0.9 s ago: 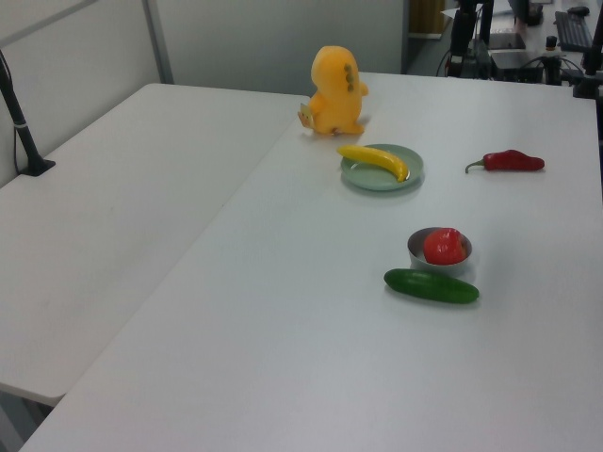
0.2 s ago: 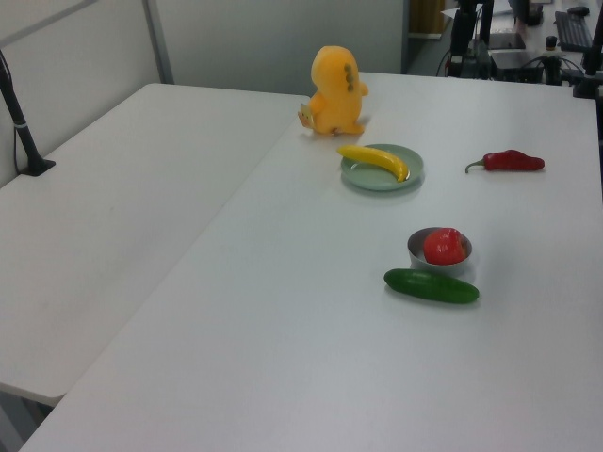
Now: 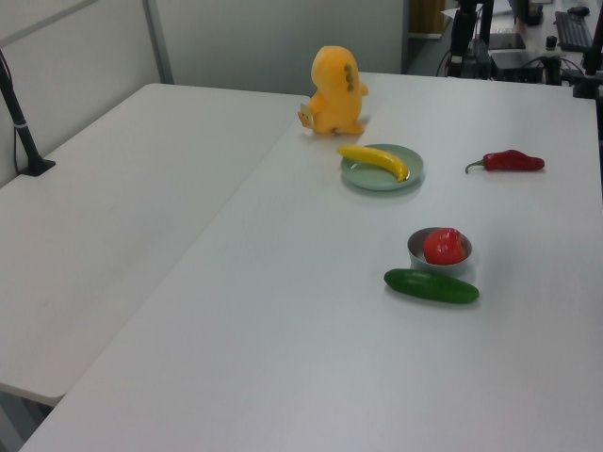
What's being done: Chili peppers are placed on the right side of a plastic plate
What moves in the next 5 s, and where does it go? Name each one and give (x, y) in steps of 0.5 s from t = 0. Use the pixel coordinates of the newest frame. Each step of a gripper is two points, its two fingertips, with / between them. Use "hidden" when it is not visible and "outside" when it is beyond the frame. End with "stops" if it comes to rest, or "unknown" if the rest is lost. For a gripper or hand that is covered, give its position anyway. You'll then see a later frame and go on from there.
red chili pepper: (509, 161) (509, 161) (509, 161) (509, 161) (509, 161) (509, 161) (509, 161) (508, 160) (505, 155) (490, 138) (451, 107)
black two-finger gripper: (453, 74)/(462, 52) (465, 80)/(471, 57) (483, 90)/(486, 68) (508, 107)/(507, 84) (521, 120)/(519, 98) (521, 134)/(519, 112) (515, 154)/(515, 132) (516, 164)/(515, 147) (516, 163)/(515, 151) (502, 146)/(502, 136) (462, 117)/(465, 108)

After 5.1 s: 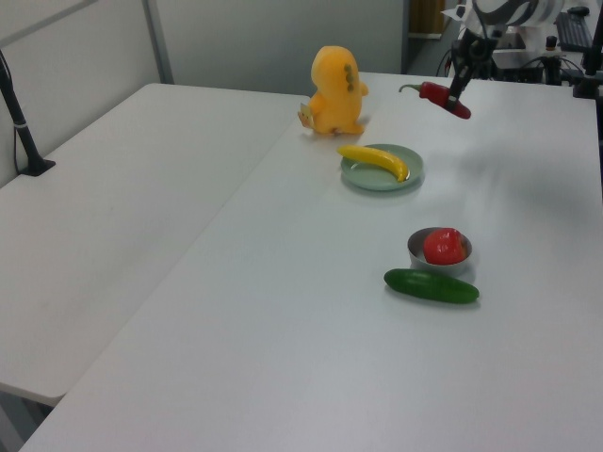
red chili pepper: (439, 98) (411, 111) (394, 129) (388, 139) stops
black two-finger gripper: (449, 109)/(453, 101) (421, 121)/(425, 112) (404, 139)/(409, 130) (396, 143)/(405, 127) (391, 126)/(401, 108) (411, 67)/(420, 52) (444, 24)/(452, 11) (452, 20)/(459, 3) (448, 58)/(457, 36) (449, 78)/(458, 53) (449, 64)/(458, 41)

